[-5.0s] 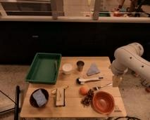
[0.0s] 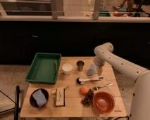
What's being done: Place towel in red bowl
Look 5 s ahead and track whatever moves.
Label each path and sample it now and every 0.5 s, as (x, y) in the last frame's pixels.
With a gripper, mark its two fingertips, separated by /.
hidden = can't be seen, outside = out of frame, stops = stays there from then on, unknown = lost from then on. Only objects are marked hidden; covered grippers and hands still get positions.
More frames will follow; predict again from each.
robot's right gripper: (100, 76)/(95, 64) (99, 76)/(94, 64) (98, 76)/(93, 64) (98, 76)/(93, 65) (98, 76)/(93, 64) (98, 76)/(95, 64) (97, 76)/(95, 64) (95, 76)/(94, 64) (95, 75)/(93, 66) (94, 72)/(94, 69) (94, 71)/(94, 70)

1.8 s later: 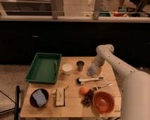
blue-grey towel: (93, 70) (93, 70) (93, 70) (93, 70) (93, 70) (92, 72) (92, 71) (93, 72) (93, 74) (94, 76) (94, 79)
robot's right gripper: (98, 76)/(93, 65) (98, 76)/(94, 64) (97, 76)/(95, 64) (96, 76)/(94, 64) (95, 76)/(93, 65) (94, 74)/(94, 68) (94, 71)/(94, 70) (95, 71)/(95, 70) (96, 69)/(95, 68) (96, 67)/(96, 66) (97, 70)/(96, 70)

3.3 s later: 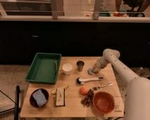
blue-grey towel: (93, 71) (93, 73) (94, 75) (94, 78) (95, 80) (95, 83) (96, 85) (96, 87) (97, 90) (97, 92) (97, 94)
robot's right gripper: (95, 71)/(95, 70) (95, 69)/(95, 69) (96, 67)/(96, 66) (97, 70)/(96, 69) (96, 72)/(96, 71) (97, 76)/(96, 75) (97, 80)/(97, 79) (99, 85)/(98, 84) (99, 88)/(99, 87) (100, 91)/(100, 90) (100, 93)/(99, 92)

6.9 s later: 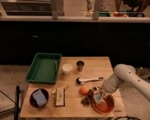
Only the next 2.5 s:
blue-grey towel: (98, 98) (99, 100) (101, 101) (102, 102) (104, 103) (104, 103)
robot's right gripper: (101, 97)/(100, 96) (102, 99)/(101, 98) (103, 100)/(102, 99) (108, 104)/(99, 96) (115, 106)/(99, 93) (115, 105)/(100, 92)

